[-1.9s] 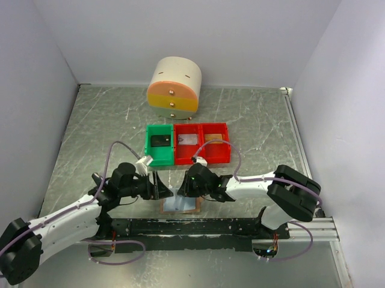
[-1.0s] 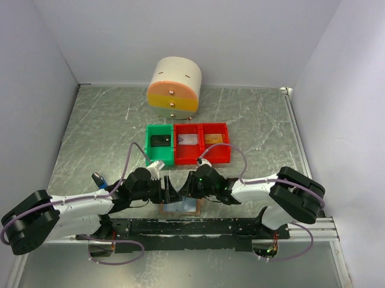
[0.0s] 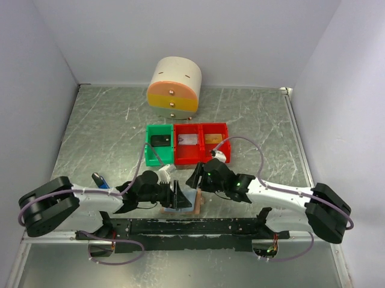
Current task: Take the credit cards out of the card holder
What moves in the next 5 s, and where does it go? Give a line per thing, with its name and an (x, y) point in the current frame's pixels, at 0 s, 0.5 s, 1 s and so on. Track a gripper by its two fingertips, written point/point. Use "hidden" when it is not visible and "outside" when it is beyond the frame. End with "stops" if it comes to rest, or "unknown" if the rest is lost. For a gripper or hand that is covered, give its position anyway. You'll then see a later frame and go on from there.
robot's left gripper: (183, 203)/(191, 205) (192, 205)/(201, 206) (175, 189)/(188, 191) (139, 191)/(155, 184) (135, 193)/(150, 186) (136, 193)/(150, 186) (139, 194)/(153, 188) (139, 194)/(154, 188) (145, 192)/(159, 188) (157, 195)/(167, 193) (168, 201)/(171, 200)
robot's right gripper: (187, 182)/(198, 185) (197, 181)/(209, 184) (188, 176)/(200, 178) (171, 187)/(182, 186) (167, 193)/(181, 191) (168, 194)/(182, 192) (167, 194)/(181, 191) (167, 194)/(181, 191) (168, 192)/(179, 191) stops

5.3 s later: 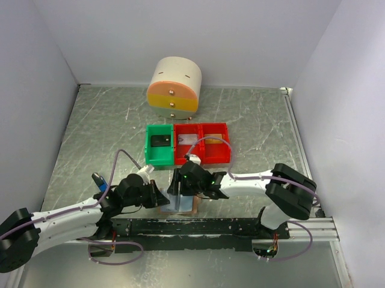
robot's left gripper: (169, 201)/(169, 201) (169, 199)/(177, 199) (183, 199)/(192, 200) (174, 191)/(185, 192) (162, 194)/(174, 193) (173, 197)/(182, 197) (179, 199)/(183, 199) (180, 200)/(182, 200) stops
robot's right gripper: (168, 191)/(179, 192) (180, 184)/(193, 185) (197, 183)/(208, 184) (193, 186)/(199, 186) (184, 196)/(187, 195) (190, 199)/(192, 199) (189, 198)/(192, 199) (190, 199)/(193, 199) stops

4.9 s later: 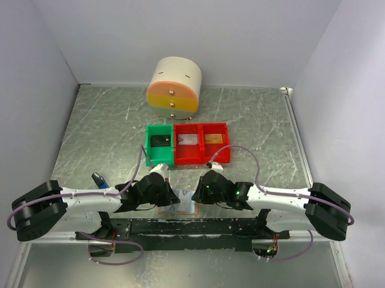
silver credit card: (184, 201) (182, 201) (182, 201) (179, 200) (178, 200) (176, 200) (174, 199) (173, 198) (177, 193) (180, 187) (181, 186)
robot's left gripper: (179, 201)/(179, 201) (180, 200)/(180, 200) (179, 201)/(179, 201) (177, 200)/(177, 200) (176, 201)/(176, 201) (177, 201)/(180, 200) (180, 202)/(180, 202) (173, 197)/(173, 197) (175, 192)/(175, 192) (179, 189)/(179, 189) (178, 190)/(178, 190)
robot's right gripper: (192, 198)/(196, 198) (188, 197)/(192, 197) (187, 196)/(191, 197) (189, 196)/(193, 197) (185, 196)/(190, 196) (183, 197)/(188, 197) (183, 197)/(188, 197) (188, 193)/(196, 192) (195, 180)/(205, 180) (188, 188)/(192, 186) (183, 186)/(184, 185)

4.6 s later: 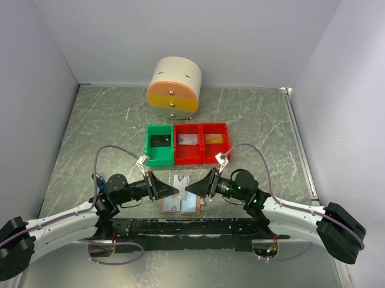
silver credit card: (181, 187) (181, 186) (183, 185) (187, 180) (194, 171) (194, 154) (183, 142) hidden hidden hidden hidden
robot's left gripper: (178, 190)/(178, 190) (178, 190)/(178, 190) (178, 190)/(178, 190) (169, 186)/(178, 186) (150, 167)/(168, 166) (117, 152)/(136, 149) (109, 152)/(129, 147) (105, 152)/(125, 147) (103, 152)/(123, 146) stops
robot's right gripper: (186, 188)/(189, 186) (183, 185)/(184, 185) (183, 185)/(183, 185) (187, 181)/(188, 181) (196, 170)/(197, 170) (197, 156)/(198, 155) (189, 145)/(190, 144) (188, 138)/(188, 138) (187, 135)/(187, 135) stops

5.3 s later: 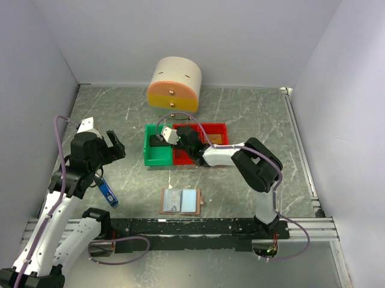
robot's left gripper: (103, 152)/(123, 146) (103, 152)/(123, 146) (104, 153)/(124, 146) (103, 153)/(123, 146) (115, 159)/(132, 149) (128, 171)/(142, 162) (128, 170)/(142, 162) (128, 171)/(142, 163) (142, 174)/(153, 170) (156, 188)/(165, 188) (161, 195)/(166, 195)
robot's right gripper: (185, 139)/(189, 131) (186, 142)/(190, 131) (183, 137)/(189, 126) (185, 119)/(205, 112) (186, 148)/(199, 147) (162, 171)/(176, 170) (168, 187)/(181, 186) (172, 196)/(182, 194) (175, 197)/(182, 196) (177, 196)/(183, 196) (174, 199)/(179, 198)

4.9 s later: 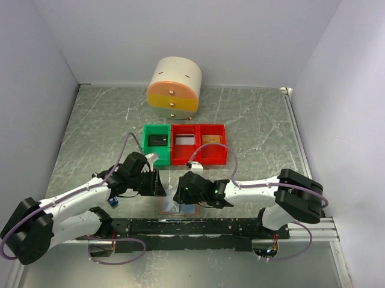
brown card holder: (180, 202) (182, 202) (183, 198) (185, 195) (186, 195) (185, 195) (184, 195) (185, 196) stops
robot's left gripper: (161, 195)/(166, 195) (163, 199)/(168, 199) (169, 196)/(172, 196) (168, 191)/(176, 191) (168, 190)/(176, 191) (173, 195)/(178, 196) (171, 194)/(176, 195) (170, 193)/(175, 193) (171, 189)/(179, 191) (175, 194)/(181, 195) (177, 192)/(182, 194)
robot's right gripper: (174, 198)/(180, 198) (176, 200)/(182, 201) (181, 192)/(184, 193) (180, 192)/(187, 193) (181, 194)/(187, 194) (183, 196)/(186, 196) (184, 196)/(184, 196) (186, 196)/(186, 196) (186, 194)/(189, 195) stops

